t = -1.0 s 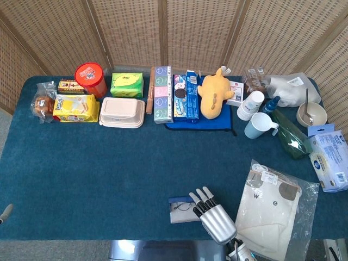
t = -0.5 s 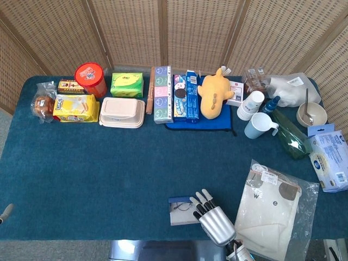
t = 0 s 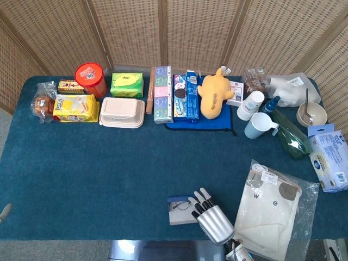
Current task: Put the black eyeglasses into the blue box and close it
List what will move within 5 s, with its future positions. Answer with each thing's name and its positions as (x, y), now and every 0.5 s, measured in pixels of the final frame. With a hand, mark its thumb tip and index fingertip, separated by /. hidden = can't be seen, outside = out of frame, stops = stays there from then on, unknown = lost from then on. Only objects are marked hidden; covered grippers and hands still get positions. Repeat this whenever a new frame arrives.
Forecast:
blue box: (189, 209) (184, 204) (179, 202) (179, 201) (178, 199) (178, 198) (178, 198) (178, 198) (179, 198) (179, 196) (183, 187)
black eyeglasses: (188, 205) (183, 202) (179, 201) hidden hidden hidden hidden hidden hidden hidden hidden
right robot hand: (201, 221)/(194, 213) (196, 214)/(190, 204) (190, 207)/(179, 195) (186, 201)/(175, 188) (184, 197)/(173, 183) (184, 194)/(172, 180) (186, 198)/(173, 181) (186, 201)/(174, 184) (186, 201)/(174, 186) (186, 199)/(176, 185) (190, 192)/(180, 177)

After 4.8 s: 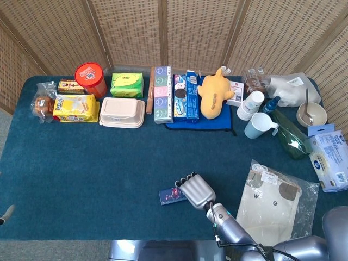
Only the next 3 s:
blue box: (180, 194) (187, 177) (195, 167) stops
left robot hand: (13, 207)/(0, 173) (19, 204)/(7, 171) (24, 202)/(12, 168) (31, 200)/(21, 167) (36, 200)/(29, 169) (40, 201)/(35, 170) (38, 201)/(33, 170)
right robot hand: (186, 198)/(177, 184) (195, 182)/(185, 167) (204, 172)/(192, 153) (216, 171)/(202, 142) (249, 178)/(240, 146) (286, 197)/(285, 167) (300, 209)/(302, 181)

